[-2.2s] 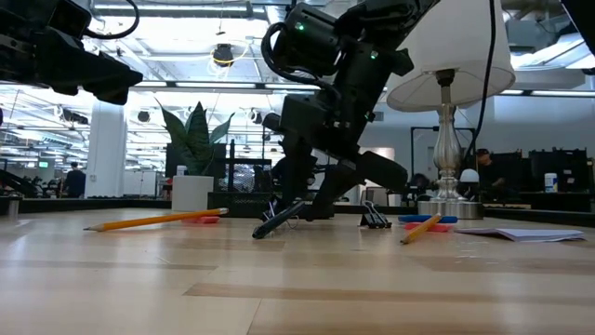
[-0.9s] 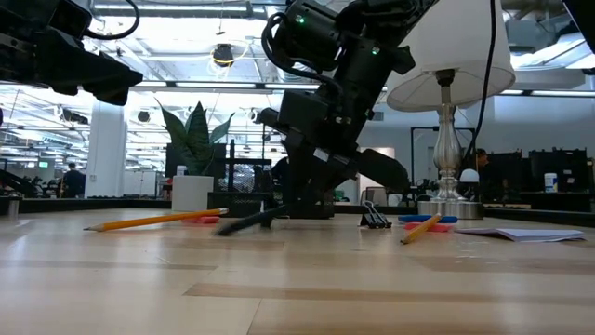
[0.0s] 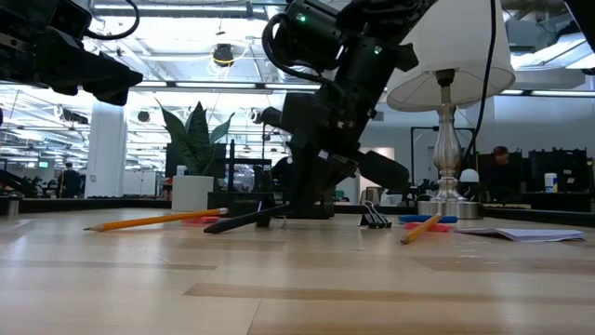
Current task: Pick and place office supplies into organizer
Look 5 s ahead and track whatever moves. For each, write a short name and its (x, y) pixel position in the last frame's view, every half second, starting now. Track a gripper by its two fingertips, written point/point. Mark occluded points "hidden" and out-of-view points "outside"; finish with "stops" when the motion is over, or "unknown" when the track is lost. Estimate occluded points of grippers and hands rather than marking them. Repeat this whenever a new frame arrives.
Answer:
black pen: (254, 218) (262, 195) (271, 172) (278, 152) (279, 128) (277, 114) (273, 130) (269, 138) (269, 147) (272, 149) (270, 155)
robot's right gripper: (298, 211)/(295, 209) (308, 194)/(305, 193) (315, 158)/(312, 156) (312, 135)/(310, 133) (299, 103)/(297, 102) (302, 103)/(301, 101) (294, 117)/(292, 116) (292, 119)/(291, 118) (290, 127)/(288, 126) stops

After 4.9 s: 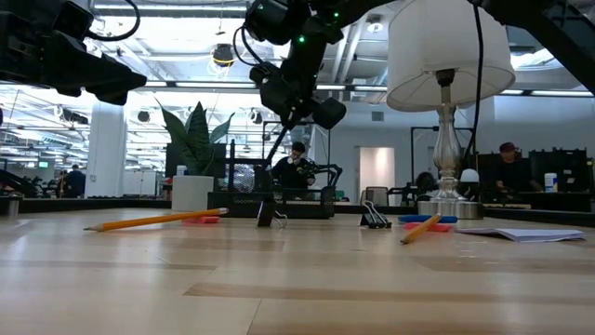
black pen: (274, 149) (252, 178) stops
robot's left gripper: (144, 82)/(130, 77) (144, 82)/(130, 77) (144, 82)/(130, 75) (158, 78)/(154, 65) (164, 92)/(165, 80) (184, 124)/(185, 114) (207, 132)/(212, 128) (198, 135)/(210, 134) (241, 138)/(253, 134) (240, 155)/(252, 148) (230, 165)/(243, 161)
robot's right gripper: (290, 130)/(284, 126) (292, 110)/(282, 101) (317, 6)/(320, 3) outside/(354, 9) (403, 51)/(411, 55) (421, 73)/(429, 74) (437, 102)/(445, 100) (447, 104)/(455, 103) (448, 92)/(457, 88) (452, 94)/(461, 89) (453, 94)/(461, 89)

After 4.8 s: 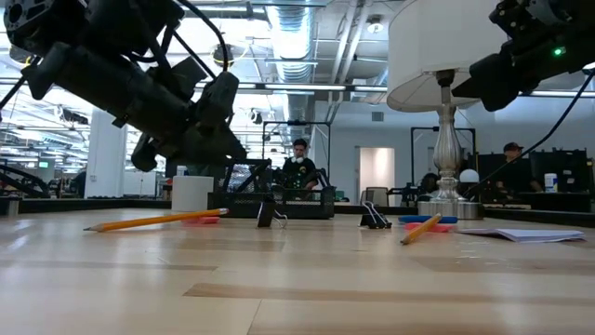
robot's left gripper: (232, 162)/(245, 156) (233, 171)/(243, 171) (222, 183)/(232, 184) (224, 196)/(236, 194) (218, 204)/(231, 202) (219, 206)/(232, 203) (218, 210)/(231, 207) stops

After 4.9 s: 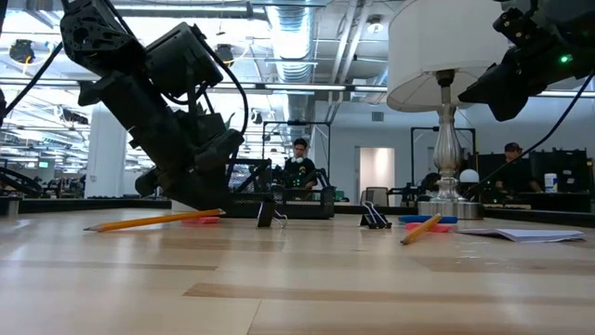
yellow pencil: (156, 221) (158, 221) (156, 220) (145, 217) (151, 213) (190, 181) (245, 133) (267, 119) (263, 129) (254, 142) (257, 166)
robot's left gripper: (219, 213)/(232, 211) (216, 215)/(229, 213) (218, 215)/(226, 214) (223, 216)/(223, 215) (226, 211)/(226, 211) (254, 182)/(255, 182) (303, 110)/(304, 110) (318, 82)/(319, 82) (297, 96)/(298, 97) (286, 101)/(286, 101) (293, 127)/(294, 127)

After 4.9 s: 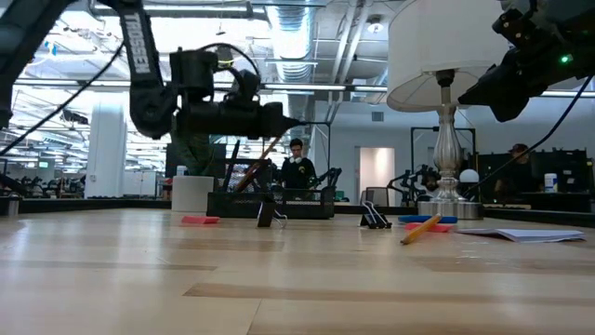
dark capped pen: (229, 173) (233, 175) (234, 176) (238, 182) stops
robot's left gripper: (294, 121)/(295, 121) (292, 137)/(294, 137) (292, 135)/(295, 135) (290, 132)/(298, 132) (292, 89)/(300, 90) (264, 48)/(270, 44) (261, 49)/(266, 46) (261, 48)/(266, 48) (253, 52)/(258, 56) stops
robot's right gripper: (459, 101)/(466, 95) (459, 101)/(466, 95) (459, 103)/(466, 97) (459, 103)/(466, 97) (457, 103)/(464, 96) (452, 124)/(459, 121) (455, 153)/(461, 150) (439, 182)/(439, 182) (438, 173)/(449, 184) (455, 189)/(446, 187) (454, 196)/(443, 194)

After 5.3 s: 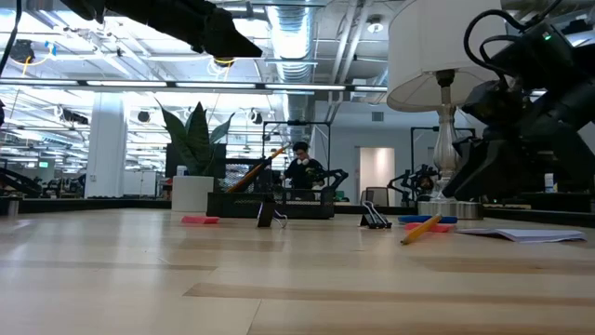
robot's right gripper: (454, 196)/(444, 194) (453, 199)/(442, 195) (466, 210)/(452, 203) (442, 198)/(433, 193) (433, 189)/(428, 188) (447, 180)/(435, 178) (470, 157)/(455, 157) (467, 164)/(451, 163) (449, 188)/(436, 184) (451, 192)/(437, 187) (462, 190)/(445, 187)

